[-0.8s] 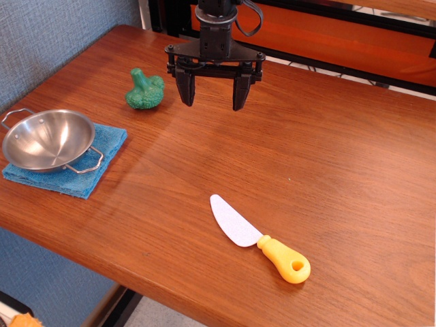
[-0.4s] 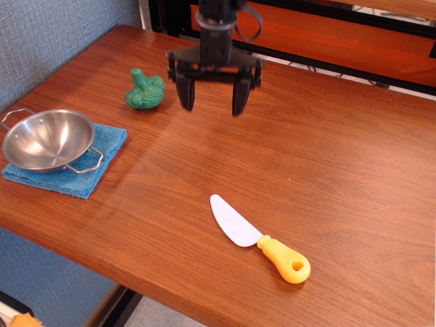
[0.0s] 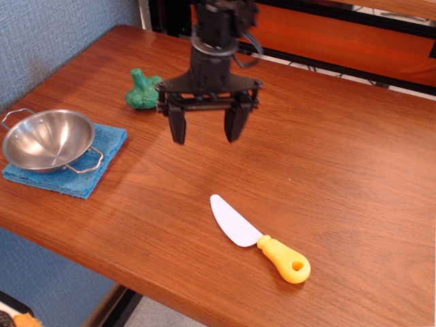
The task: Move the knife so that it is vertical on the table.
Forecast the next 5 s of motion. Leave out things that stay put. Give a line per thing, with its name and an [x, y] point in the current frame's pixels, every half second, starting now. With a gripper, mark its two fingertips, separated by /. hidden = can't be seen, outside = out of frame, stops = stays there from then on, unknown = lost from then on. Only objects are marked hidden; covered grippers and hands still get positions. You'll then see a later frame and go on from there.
toy knife with yellow handle: [261, 240] [261, 240] [261, 240] [261, 240] [261, 240] [257, 225] [253, 210] [255, 187] [271, 168] [285, 162] [288, 161]
black robot gripper: [180, 144]/[232, 142] [213, 214]/[269, 201] [247, 260]/[302, 239] [260, 284]/[311, 257] [262, 288]/[307, 259] [257, 267]/[298, 246] [253, 247]/[290, 233] [243, 219]/[279, 219] [249, 191]/[280, 201] [262, 181]/[290, 193] [261, 178]/[299, 193]

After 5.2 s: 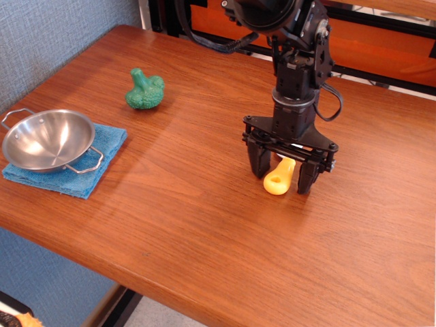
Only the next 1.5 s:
black robot gripper: [259, 177]/[302, 193] [230, 155]/[274, 169] [201, 134]/[246, 145] [171, 112]/[218, 121]

